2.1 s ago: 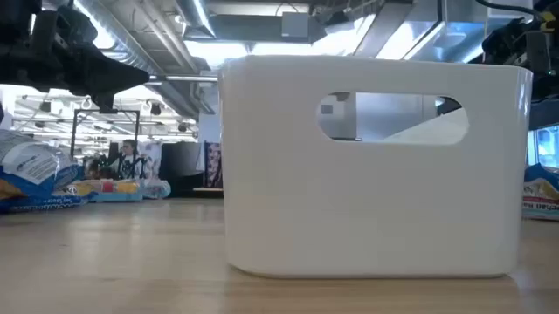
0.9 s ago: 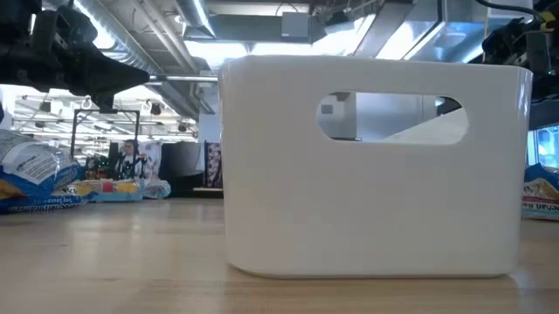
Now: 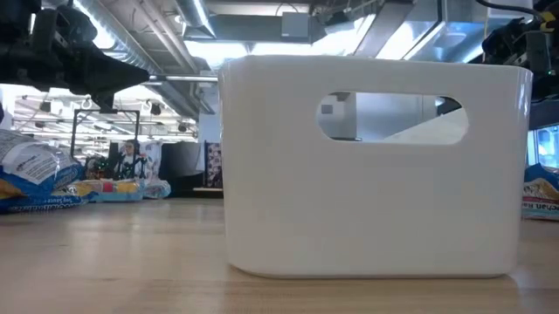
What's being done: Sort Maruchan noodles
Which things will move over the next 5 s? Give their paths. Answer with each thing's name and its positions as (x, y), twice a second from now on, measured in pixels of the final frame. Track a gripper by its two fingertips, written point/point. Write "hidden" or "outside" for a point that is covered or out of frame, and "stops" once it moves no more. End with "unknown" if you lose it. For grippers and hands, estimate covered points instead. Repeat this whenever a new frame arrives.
robot's left gripper: (149, 75)/(149, 75) (150, 47)/(150, 46) (162, 46)/(162, 46) (173, 61)/(173, 60) (173, 62)/(173, 61) (173, 60)/(173, 59) (173, 60)/(173, 59) (173, 59)/(173, 59) (173, 60)/(173, 59) (174, 66)/(174, 65) (174, 69)/(174, 69)
robot's right gripper: (431, 85)/(431, 86) (427, 68)/(426, 68) (401, 78)/(401, 78) (346, 105)/(346, 105) (302, 126)/(308, 130) (292, 152)/(301, 159) (297, 160)/(301, 163) (296, 156)/(296, 156) (297, 121)/(297, 121) (328, 138)/(328, 144) (311, 149)/(313, 153)

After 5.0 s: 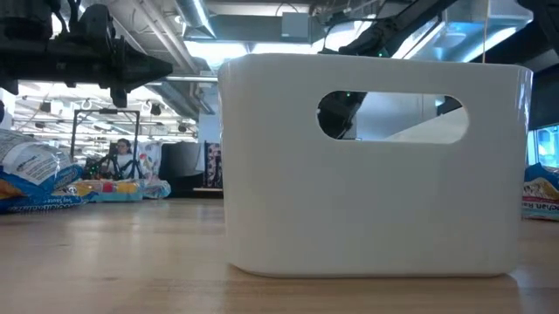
blue and orange snack packet: hidden hidden hidden hidden hidden (324, 120) (321, 132) (319, 139) stops
robot's left gripper: (174, 69)/(174, 69) (174, 69)/(174, 69) (174, 70)/(174, 69) (174, 70)/(174, 69) (174, 70)/(174, 69) (174, 70)/(174, 69) (174, 70)/(174, 69) (174, 70)/(174, 69) (176, 76)/(176, 75) (218, 136)/(219, 136) (252, 180)/(252, 180)
robot's right gripper: (311, 149)/(313, 153) (313, 159)/(315, 160) (312, 176)/(314, 176) (313, 181)/(313, 180) (314, 150)/(314, 151) (310, 95)/(310, 99) (308, 135)/(308, 137) (304, 149)/(304, 151) (304, 136)/(304, 138) (297, 126)/(297, 128) (302, 129)/(302, 131)

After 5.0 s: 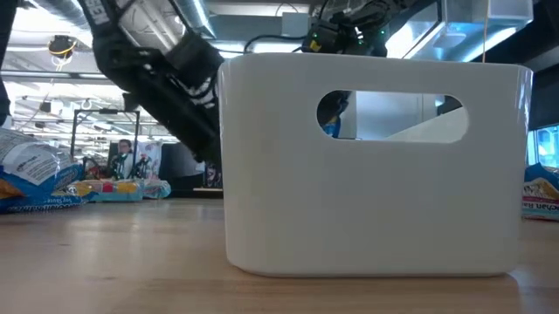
robot's left gripper: (252, 180)/(252, 180) (255, 176)/(255, 176) (258, 172)/(259, 172) (258, 171)/(259, 171) (259, 171)/(260, 171) (260, 171)/(260, 171) (266, 175)/(266, 175) (264, 178)/(265, 178) (262, 172)/(262, 172) (251, 156)/(251, 156) (252, 152)/(252, 152)
robot's right gripper: (302, 129)/(302, 131) (300, 141)/(300, 142) (300, 161)/(300, 162) (300, 175)/(300, 175) (294, 167)/(295, 166) (316, 133)/(314, 135) (363, 178)/(361, 176) (358, 182)/(357, 182) (346, 177)/(346, 179) (397, 122)/(394, 129) (481, 110)/(484, 120)

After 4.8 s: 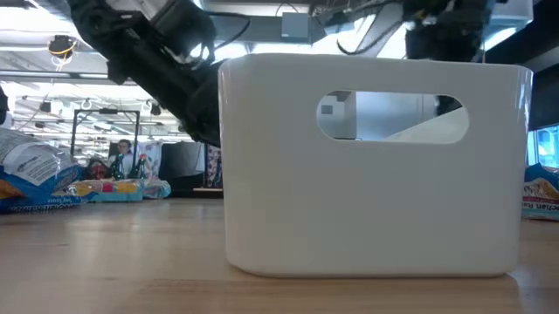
blue and orange noodle packet: (536, 181) (536, 181) (536, 181) (535, 175) (492, 147) (450, 118) (405, 106) (363, 102) (337, 80) (333, 81) (328, 81)
robot's left gripper: (251, 154)/(251, 154) (254, 149)/(254, 149) (256, 146)/(256, 146) (256, 146)/(256, 146) (256, 146)/(257, 146) (258, 144)/(258, 144) (279, 108)/(279, 107) (285, 90)/(289, 77) (283, 91)/(290, 64) (296, 87)/(304, 60) (300, 89)/(309, 63)
robot's right gripper: (444, 96)/(445, 109) (498, 133)/(510, 138) (507, 173)/(521, 166) (510, 180)/(517, 174) (508, 162)/(509, 162) (459, 112)/(459, 112) (394, 75)/(394, 75) (357, 79)/(357, 78) (331, 67)/(331, 66) (321, 77)/(321, 77) (318, 71)/(318, 71)

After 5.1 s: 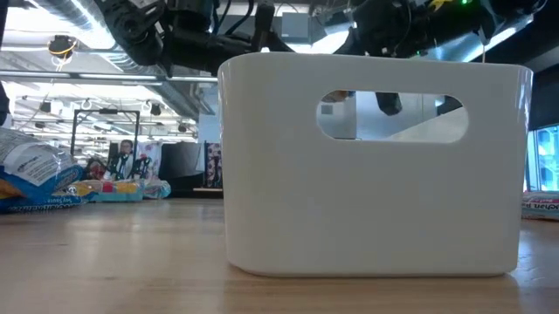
blue and orange noodle packet: (327, 79) (320, 75) (321, 75) (313, 87) (306, 100) (299, 112) (295, 123) (293, 140) hidden hidden hidden
robot's left gripper: (300, 88)/(309, 62) (302, 83)/(309, 62) (305, 72)/(307, 65) (302, 44)/(302, 41) (289, 78)/(289, 77) (291, 103)/(291, 102) (293, 120)/(293, 119) (284, 140)/(283, 139) (277, 167)/(276, 167) (286, 157)/(284, 158) (291, 151)/(287, 155)
robot's right gripper: (318, 68)/(318, 68) (313, 67)/(313, 67) (313, 71)/(312, 64) (373, 40)/(363, 31) (416, 75)/(399, 82) (410, 86)/(398, 91) (410, 87)/(399, 92) (410, 86)/(399, 92) (409, 86)/(399, 92) (409, 90)/(398, 95) (403, 105)/(393, 109)

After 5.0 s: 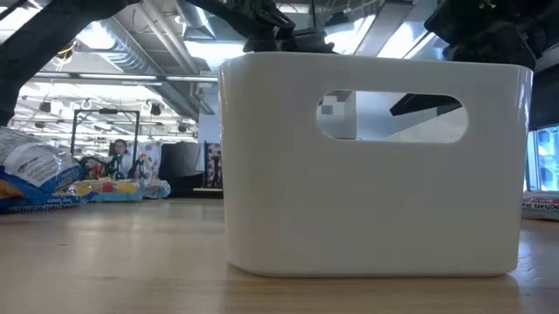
robot's left gripper: (291, 151)/(287, 155) (294, 147)/(290, 151) (242, 122)/(241, 119) (227, 162)/(231, 161) (236, 186)/(241, 186) (245, 183)/(248, 182) (243, 182)/(247, 181) (239, 179)/(243, 178) (238, 126)/(243, 120) (255, 96)/(260, 84) (38, 84)/(51, 81)
robot's right gripper: (403, 105)/(393, 109) (402, 104)/(392, 107) (391, 109)/(388, 108) (348, 150)/(350, 151) (330, 180)/(334, 181) (327, 183)/(330, 181) (327, 183)/(327, 183) (332, 183)/(333, 181) (345, 131)/(337, 136) (359, 117)/(345, 127) (380, 102)/(362, 113)

